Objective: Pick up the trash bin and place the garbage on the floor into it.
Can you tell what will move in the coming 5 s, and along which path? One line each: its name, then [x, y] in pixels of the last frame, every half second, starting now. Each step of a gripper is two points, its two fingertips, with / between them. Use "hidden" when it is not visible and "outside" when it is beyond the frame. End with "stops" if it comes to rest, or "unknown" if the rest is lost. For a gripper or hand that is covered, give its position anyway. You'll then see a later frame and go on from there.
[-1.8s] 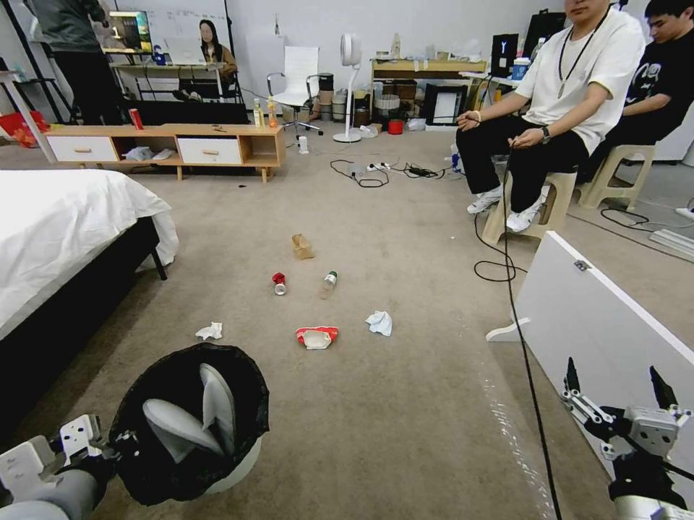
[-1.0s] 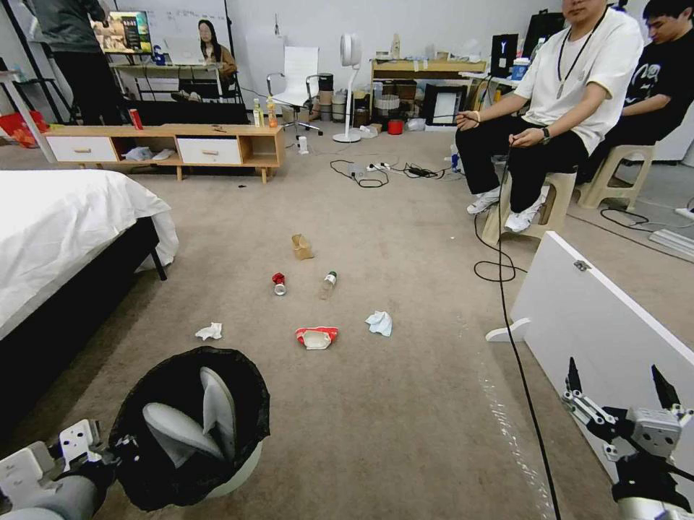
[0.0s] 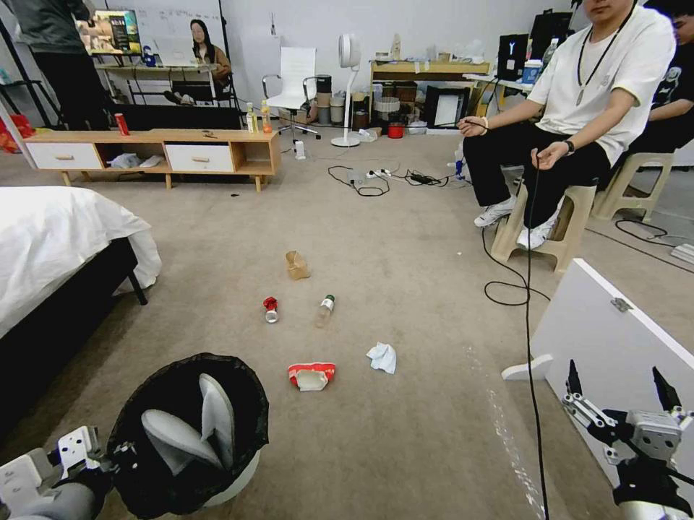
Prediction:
trash bin with black liner: [190, 434] [188, 434] [188, 435] [185, 435] [185, 436] [185, 438] [186, 440] [187, 441] [185, 444] [180, 448] [176, 453]
crumpled light blue tissue: [382, 357] [385, 383] [388, 407] [394, 439] stops
crushed red and white paper bowl: [312, 376] [309, 405] [307, 432] [304, 469] stops
robot's left gripper: [133, 443]/[134, 443] [131, 444]/[132, 443] [130, 445]/[132, 444] [128, 445]/[129, 444] [127, 446]/[128, 446] [126, 447]/[127, 446] [130, 447]/[131, 447] [129, 453]/[130, 452] [128, 457]/[129, 456] [122, 464]/[123, 463] [116, 470]/[117, 469]
robot's right gripper: [655, 376]/[573, 366] [654, 376]/[572, 366] [652, 375]/[571, 366] [651, 374]/[570, 365] [646, 370]/[566, 363] [625, 368]/[549, 366] [575, 364]/[509, 370] [533, 370]/[478, 372] [505, 396]/[456, 395] [487, 430]/[442, 426] [475, 456]/[433, 448]

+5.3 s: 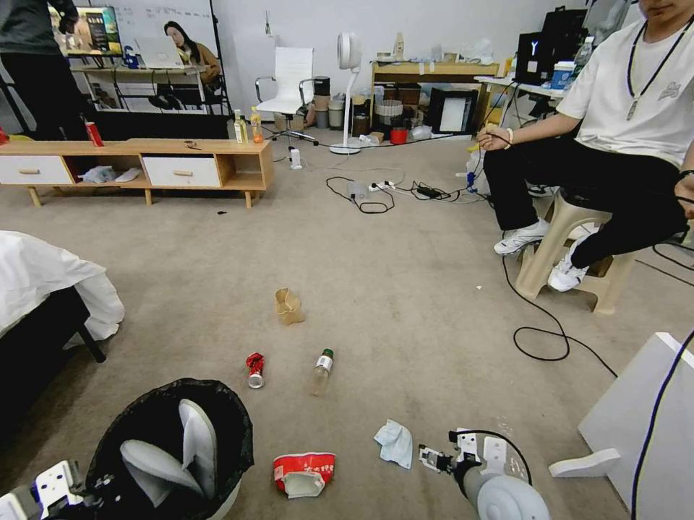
trash bin with black liner: [172, 455] [168, 457] [163, 458] [157, 460] [157, 459] [154, 461] [151, 462] [152, 464] [154, 465] [158, 465] [177, 455]
crumpled light blue tissue: [395, 443] [395, 443] [395, 443] [395, 443] [395, 443] [395, 443] [395, 443] [395, 443] [395, 440] [396, 442] [407, 408]
robot's left gripper: [111, 476]/[112, 475] [106, 482]/[107, 481] [98, 486]/[100, 485] [91, 492]/[93, 491] [92, 491]/[93, 490] [84, 497]/[86, 496] [84, 498]/[86, 497] [87, 500]/[88, 499] [86, 503]/[88, 502] [92, 502]/[94, 500] [114, 490]/[116, 489]
robot's right gripper: [461, 457]/[421, 448] [445, 455]/[406, 448] [437, 454]/[399, 447] [420, 448]/[384, 442] [415, 446]/[379, 440] [411, 448]/[376, 442] [411, 447]/[376, 442] [417, 445]/[383, 440] [405, 444]/[388, 442] [399, 447]/[398, 447] [405, 419]/[405, 419]

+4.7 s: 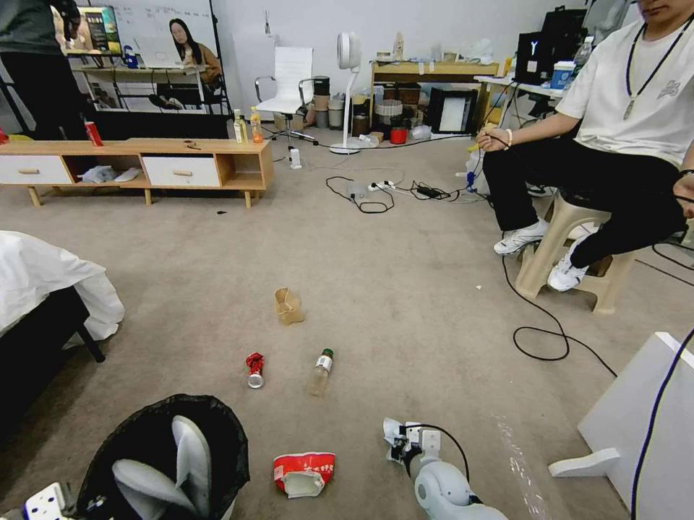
trash bin with black liner: [165, 463] [184, 451] [200, 427] [214, 411] [221, 407] [219, 402] [219, 400] [220, 402] stops
crumpled light blue tissue: [396, 438] [415, 388] [358, 335] [292, 318] [231, 356] [207, 390] [214, 394] [222, 396] [237, 404] [248, 411] [250, 413]
robot's left gripper: [98, 500]/[100, 499] [127, 470]/[128, 469] [143, 429]/[144, 428] [169, 413]/[170, 413] [172, 409]/[173, 408] [172, 403]/[173, 403] [172, 401]/[173, 401] [174, 402]/[175, 401] [173, 405]/[174, 404] stops
robot's right gripper: [397, 445]/[397, 445] [418, 390]/[417, 390] [392, 331]/[392, 331] [278, 322]/[278, 322] [232, 365]/[232, 365] [221, 392]/[220, 392] [226, 397]/[226, 397] [234, 400]/[234, 400] [245, 391]/[222, 406] [266, 376]/[219, 407] [265, 359]/[216, 386]

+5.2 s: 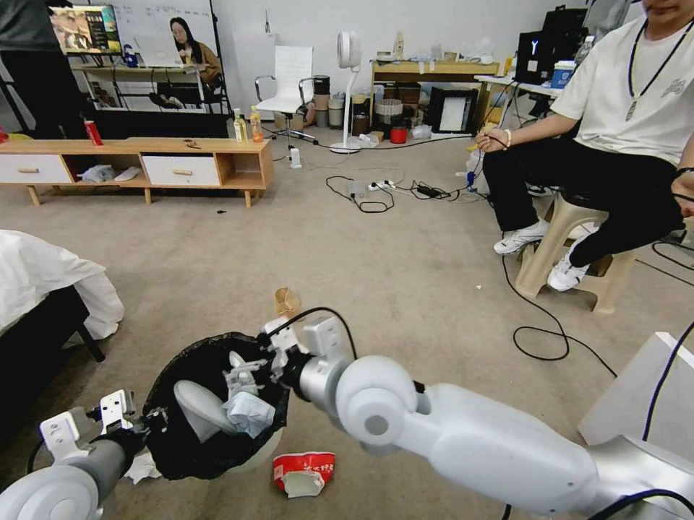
robot's right gripper: [270, 346]/[220, 370] [328, 308]/[282, 323] [450, 334]/[409, 352] [454, 384]/[421, 417] [442, 409]/[420, 452] [404, 402]/[382, 442] [372, 411]/[350, 449] [350, 422]/[329, 462] [338, 435]/[319, 476] [317, 446]/[298, 489] [314, 453]/[295, 496]

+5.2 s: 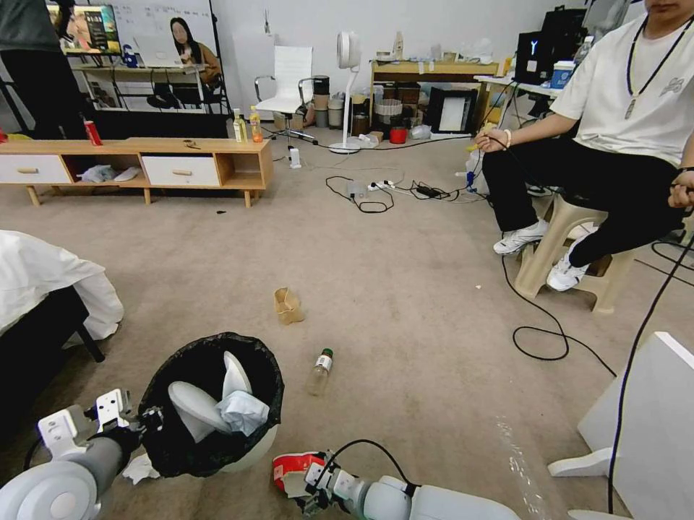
trash bin with black liner: [213, 405] [212, 406] [211, 406] [211, 406] [213, 406] [216, 402] [220, 398] [222, 394] [222, 390] [224, 393] [227, 399]
crumpled light blue tissue: [243, 413] [243, 413] [242, 413] [242, 413] [244, 414] [247, 410] [250, 406] [253, 402] [253, 399] [253, 403] [254, 410]
crushed red and white paper bowl: [304, 473] [305, 470] [311, 462] [322, 452] [336, 437] [308, 382] [279, 327] [250, 296] [223, 355] [222, 391] [237, 406]
robot's left gripper: [162, 407]/[163, 407] [161, 409]/[163, 408] [161, 409]/[162, 408] [161, 409]/[162, 408] [162, 409]/[163, 408] [169, 406]/[170, 406] [170, 399]/[171, 399] [174, 393]/[176, 393] stops
robot's right gripper: [316, 458]/[297, 500] [318, 462]/[304, 491] [323, 461]/[313, 483] [322, 466]/[321, 469] [337, 445]/[337, 445] [356, 367]/[356, 367] [321, 293]/[320, 293] [254, 308]/[254, 308] [226, 360]/[226, 360] [235, 403]/[234, 403] [246, 416]/[246, 416]

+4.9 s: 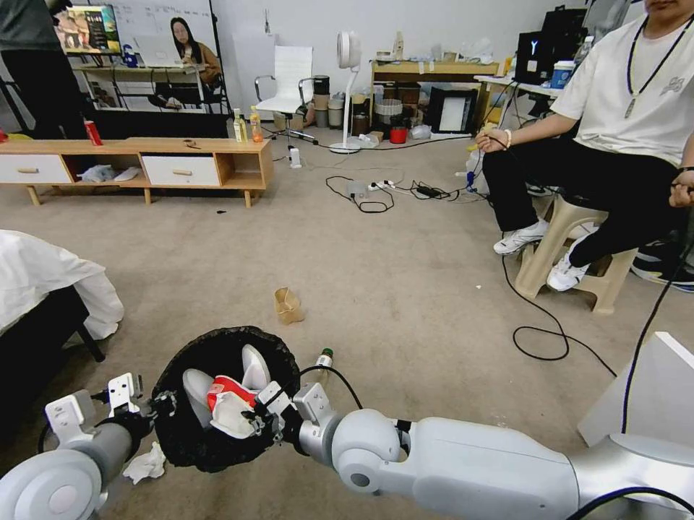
trash bin with black liner: [227, 399] [227, 401] [228, 402] [228, 399] [223, 398] [223, 397] [223, 398] [220, 400] [217, 401] [213, 407] [216, 408]
crumpled light blue tissue: [254, 409] [253, 412] [253, 414] [252, 413] [247, 412] [247, 411] [247, 412] [243, 414] [241, 415] [237, 420] [241, 421]
crushed red and white paper bowl: [236, 406] [238, 407] [239, 409] [241, 415] [239, 416] [240, 414] [239, 415] [237, 417] [233, 418] [231, 424] [234, 425]
robot's left gripper: [176, 390]/[177, 389] [176, 392]/[178, 392] [176, 392]/[177, 392] [176, 393]/[177, 393] [173, 396]/[175, 395] [173, 396]/[174, 396] [173, 397]/[174, 397] [169, 399]/[170, 398] [165, 400]/[166, 399] [159, 406]/[160, 405] [163, 406]/[164, 406]
robot's right gripper: [246, 415]/[246, 416] [250, 418]/[249, 418] [257, 404]/[246, 414] [277, 386]/[243, 415] [279, 373]/[237, 405] [273, 357]/[229, 387] [267, 342]/[220, 369] [359, 275]/[316, 287] [517, 220]/[462, 229] [610, 248]/[537, 252] [622, 285]/[543, 288]

